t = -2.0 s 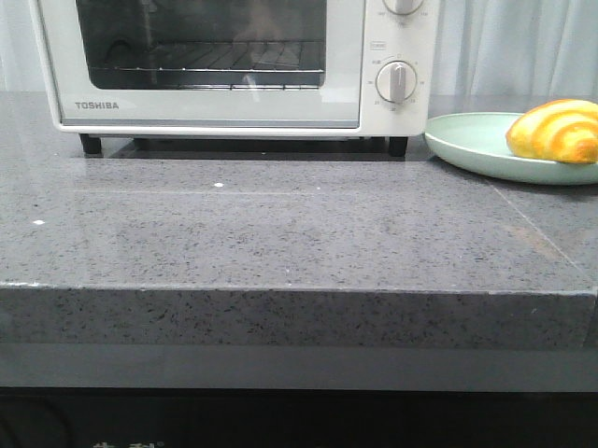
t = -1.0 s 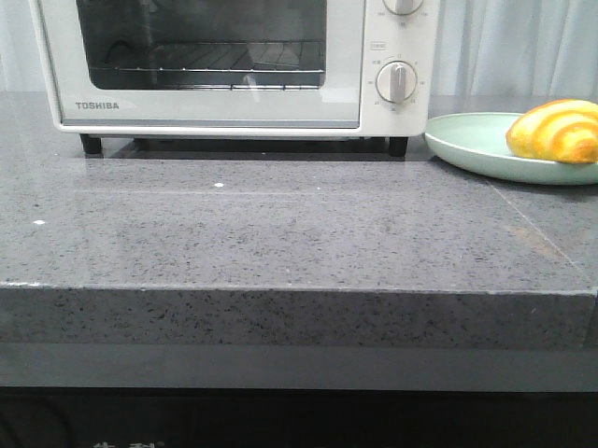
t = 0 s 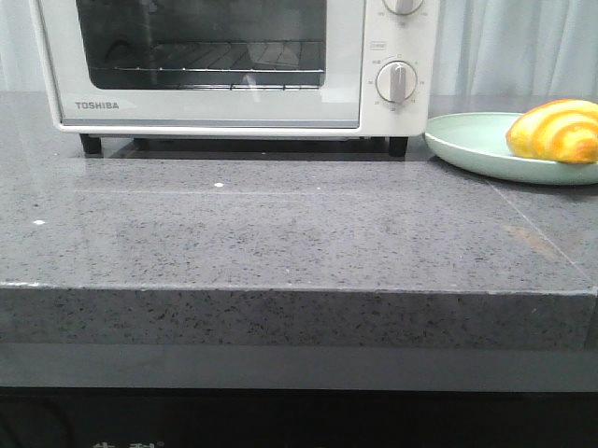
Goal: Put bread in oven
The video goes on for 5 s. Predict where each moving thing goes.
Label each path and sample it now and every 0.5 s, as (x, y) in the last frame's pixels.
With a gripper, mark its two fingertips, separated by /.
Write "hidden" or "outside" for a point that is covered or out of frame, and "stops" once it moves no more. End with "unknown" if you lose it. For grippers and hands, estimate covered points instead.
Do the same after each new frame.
oven door with glass window: (203, 58) (203, 58) (203, 58) (203, 58) (203, 58) (199, 60) (195, 103) (190, 146) (189, 163) stops
robot's left gripper: outside outside outside outside outside outside (169, 120)/(169, 120) outside outside stops
robot's right gripper: outside outside outside outside outside outside outside outside outside outside (589, 70)/outside

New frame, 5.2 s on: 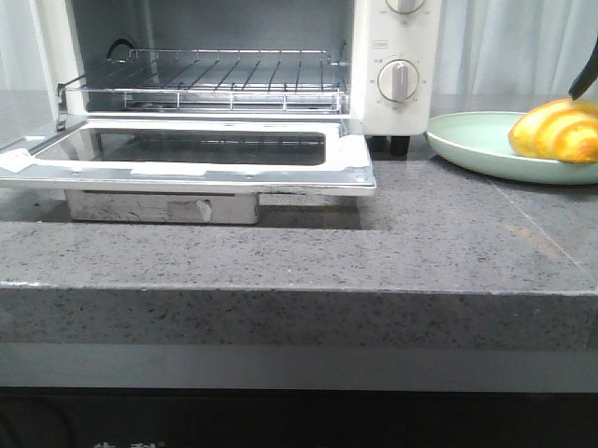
yellow croissant bread: (560, 132) (554, 132) (552, 121) (523, 79) (372, 55) (228, 40) (222, 46) (223, 57) stops
robot's right gripper: (578, 91)/outside (547, 112)/(591, 141) (551, 103)/(585, 126) (563, 50)/outside outside/(355, 20) (239, 10)/(268, 37) (228, 17)/(256, 43) outside/(271, 46) outside outside outside

